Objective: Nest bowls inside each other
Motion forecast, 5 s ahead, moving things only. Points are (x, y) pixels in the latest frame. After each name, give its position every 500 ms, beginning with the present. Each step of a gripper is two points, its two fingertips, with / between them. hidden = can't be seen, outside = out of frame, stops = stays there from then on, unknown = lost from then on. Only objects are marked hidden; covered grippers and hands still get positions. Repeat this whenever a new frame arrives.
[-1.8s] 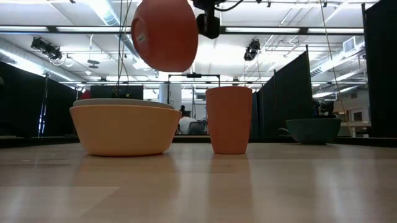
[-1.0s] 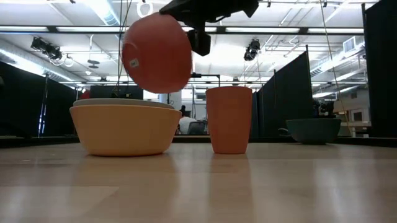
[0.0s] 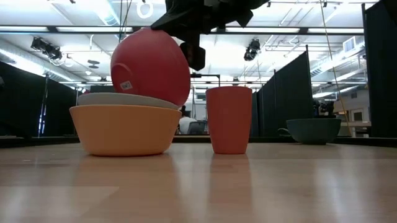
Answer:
red bowl: (151, 69) (158, 88) (150, 85) (154, 97) (154, 97) (154, 97) (154, 97) (154, 97) (151, 101) (143, 101) (142, 109)
gray bowl: (127, 118) (148, 103) (143, 105) (145, 103) (145, 103) (145, 103) (145, 103) (145, 103) (148, 109) (143, 109) (142, 118)
orange bowl: (125, 129) (141, 118) (146, 129) (144, 129) (144, 129) (144, 129) (144, 129) (144, 129) (145, 129) (141, 130) (140, 130)
robot's left gripper: outside outside outside outside outside (125, 30)/(120, 14) (123, 60)/(112, 50) (122, 79)/(110, 72) (125, 96)/(115, 93) (128, 95)/(125, 93) (137, 94)/(127, 87)
robot's right gripper: (155, 31)/(155, 31) (155, 43)/(155, 43) (151, 46)/(151, 48) (148, 14)/(149, 30) outside outside outside stops

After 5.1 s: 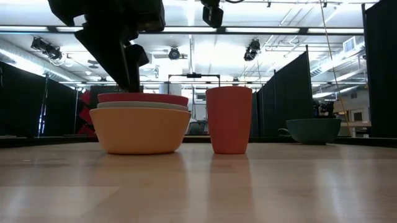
red bowl: (143, 111) (143, 111) (143, 111) (141, 110) (138, 107) (142, 103) (164, 104) (191, 105) (196, 107) (199, 108) (207, 108)
gray bowl: (142, 121) (142, 121) (142, 121) (141, 120) (138, 119) (143, 116) (164, 119) (191, 119) (196, 120) (199, 121) (207, 121)
orange bowl: (140, 130) (140, 130) (140, 130) (140, 130) (140, 128) (144, 125) (165, 128) (191, 129) (195, 129) (198, 129) (206, 129)
tall red cup: (229, 120) (229, 120) (229, 120) (229, 120) (229, 120) (229, 120) (243, 120) (265, 120) (269, 120) (270, 120) (277, 120)
robot's left gripper: (138, 95)/(126, 86) (139, 92)/(126, 80) (138, 89)/(125, 76) (126, 117)/(112, 108) (120, 130)/(114, 127) (135, 122)/(133, 121) (160, 130)/(159, 129) (185, 131)/(185, 130) (193, 131)/(192, 130) (204, 126)/(204, 125) (212, 125)/(212, 125)
robot's right gripper: outside outside outside/(188, 0) outside outside/(190, 0) outside/(190, 1) outside/(191, 1) outside/(192, 1) outside/(192, 0) outside/(193, 3) outside/(193, 4)

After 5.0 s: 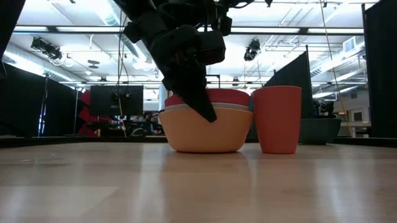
robot's left gripper: (212, 125)/(212, 125) (213, 125)/(215, 117) (218, 104)/(221, 88) (191, 84)/(187, 67) (171, 42)/(169, 24) (177, 4)/outside outside outside outside outside outside
robot's right gripper: outside/(193, 4) outside/(194, 4) outside/(196, 6) outside/(214, 5) outside/(232, 9) (249, 24)/(253, 31) (275, 39)/(280, 43) (283, 70)/(290, 74) (300, 100)/(306, 102) (304, 108)/(312, 110) (306, 110)/(316, 112)

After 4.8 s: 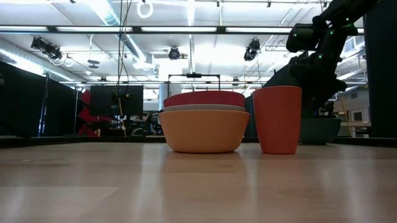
red bowl: (203, 110) (203, 110) (203, 110) (203, 110) (203, 110) (203, 110) (203, 110) (204, 109) (205, 109) (206, 108) (214, 111)
gray bowl: (204, 122) (204, 122) (204, 122) (204, 122) (204, 122) (204, 122) (204, 122) (204, 122) (205, 121) (205, 121) (213, 122)
dark green bowl: (313, 131) (313, 131) (313, 131) (318, 131) (315, 127) (290, 104) (249, 64) (233, 60) (224, 66) (215, 72) (219, 79)
robot's right gripper: (303, 109)/(313, 112) (307, 119)/(317, 119) (309, 137)/(318, 136) (306, 136)/(309, 136) (301, 130)/(301, 130) (269, 96)/(269, 96) (235, 41)/(235, 41) (223, 22)/(223, 22) (209, 23)/(209, 23) (203, 43)/(203, 43) (208, 65)/(208, 65)

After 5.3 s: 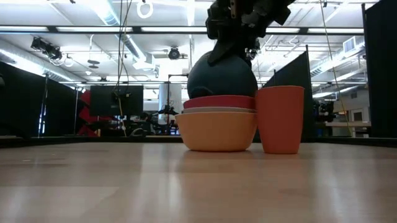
red bowl: (220, 112) (219, 112) (220, 111) (226, 112) (225, 113) (224, 113) (227, 113) (231, 113) stops
gray bowl: (220, 123) (218, 123) (219, 123) (226, 123) (225, 124) (224, 124) (227, 124) (231, 124) stops
orange bowl: (217, 131) (217, 131) (217, 131) (223, 131) (223, 131) (223, 131) (226, 131) (230, 131) stops
dark green bowl: (223, 83) (229, 67) (234, 78) (232, 85) (225, 85) (222, 94) (228, 96) (232, 99) (231, 101) stops
robot's right gripper: (210, 64)/(210, 64) (218, 59)/(218, 59) (228, 69)/(228, 69) (228, 76)/(228, 76) (222, 72)/(221, 74) (222, 74)/(222, 77) (228, 80)/(228, 80) (229, 85)/(229, 86) (233, 84)/(232, 92) (233, 79)/(234, 88) (239, 67)/(240, 76)

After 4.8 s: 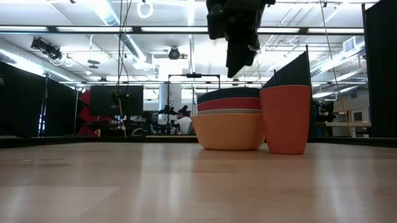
robot's right gripper: (229, 69)/(231, 78) (253, 59)/(253, 69) (268, 41)/(269, 52) (297, 20)/(297, 34) outside/(346, 0) outside outside outside outside outside outside

